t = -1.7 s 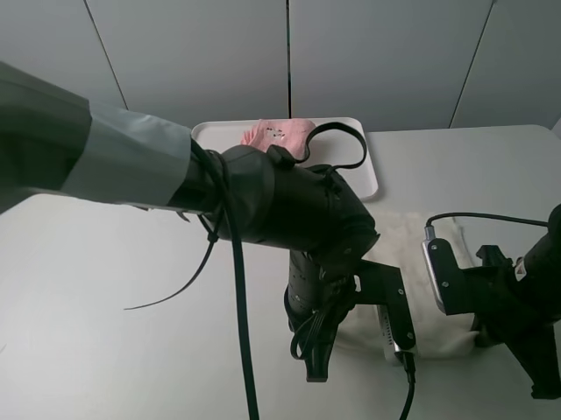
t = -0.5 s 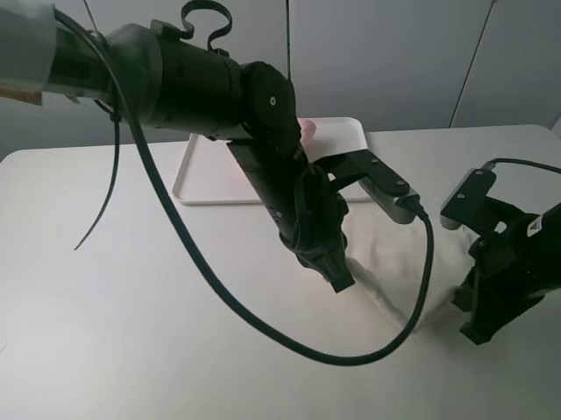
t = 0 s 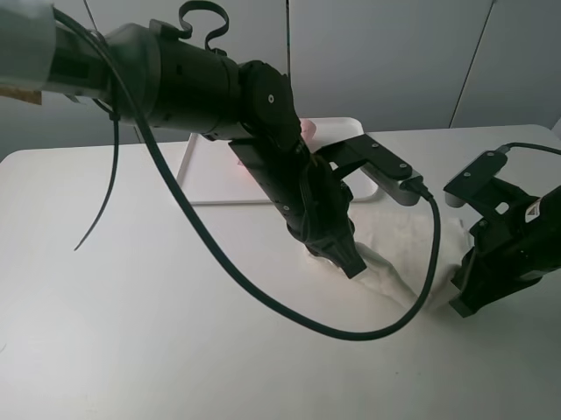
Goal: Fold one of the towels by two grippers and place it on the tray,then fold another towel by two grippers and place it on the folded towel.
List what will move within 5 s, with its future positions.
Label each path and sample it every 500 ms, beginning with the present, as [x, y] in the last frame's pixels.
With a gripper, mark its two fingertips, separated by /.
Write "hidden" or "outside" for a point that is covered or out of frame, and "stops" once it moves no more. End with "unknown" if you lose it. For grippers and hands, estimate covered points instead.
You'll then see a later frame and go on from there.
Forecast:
cream towel: [396, 256] [398, 243] [399, 231] [395, 236] [391, 239] stops
left gripper: [329, 251]/[332, 248] [321, 231]/[325, 228] [314, 212]/[318, 210] [307, 207]/[317, 209] [293, 200]/[323, 209] [284, 206]/[329, 217] [270, 217]/[316, 228] [262, 223]/[308, 234] [260, 223]/[305, 235] [262, 221]/[306, 233] [265, 220]/[309, 233]
right gripper: [452, 278]/[456, 283] [460, 241]/[464, 245] [466, 208]/[470, 210] [456, 218]/[466, 219] [449, 231]/[478, 226] [442, 225]/[512, 218] [458, 237]/[536, 235] [450, 236]/[521, 236] [439, 236]/[507, 237] [437, 240]/[505, 240] [437, 242]/[505, 243]

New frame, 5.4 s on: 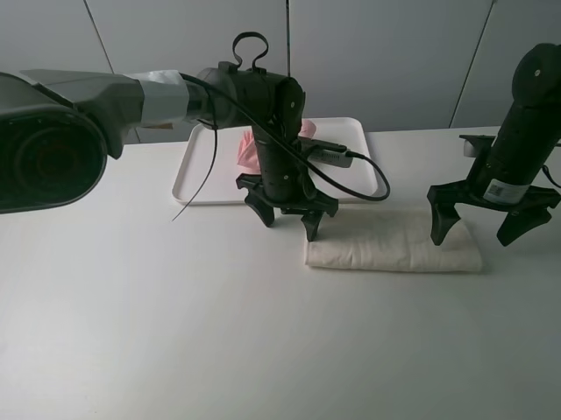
cream towel: [392, 240] [392, 240] [392, 240] [388, 239] [381, 236] [373, 234] [362, 232] [351, 232] [347, 232] stops
left gripper: [269, 227]/[311, 241] [269, 227]/[311, 241] [269, 227]/[311, 242] [269, 228]/[311, 242] [269, 228]/[311, 242] [269, 228]/[311, 242] [269, 228]/[311, 242] [267, 228]/[309, 242] [264, 216]/[306, 227] [257, 191]/[298, 198] [246, 182]/[287, 185]
right gripper: [437, 245]/[504, 246] [434, 237]/[498, 237] [446, 245]/[494, 247] [435, 241]/[476, 244] [421, 226]/[448, 229] [408, 210]/[421, 213] [384, 203]/[388, 206] [355, 209]/[359, 213] [348, 212]/[351, 216] [337, 197]/[346, 207] [344, 188]/[367, 209]

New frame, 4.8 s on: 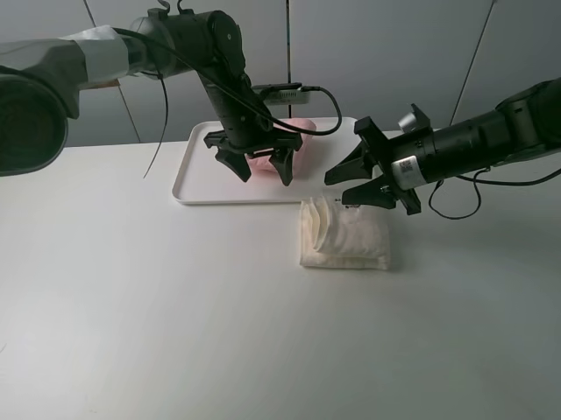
cream towel: [345, 233] [345, 233] [345, 232] [343, 228] [338, 181] [336, 79] [256, 49] [266, 108] [274, 130] stops
left gripper: [245, 182]/[287, 186] [246, 182]/[287, 185] [247, 194]/[287, 198] [246, 186]/[285, 192] [236, 174]/[265, 179] [212, 190]/[219, 191] [195, 221]/[200, 221] [195, 226]/[199, 225] [195, 226]/[200, 225] [186, 208]/[191, 206] outside
right gripper: [325, 182]/[342, 200] [371, 198]/[401, 222] [367, 217]/[379, 229] [362, 220]/[364, 226] [358, 168]/[359, 174] [355, 66]/[357, 73] [271, 36]/[274, 41] [280, 100]/[282, 104] [280, 115]/[306, 142] [338, 80]/[379, 95] outside

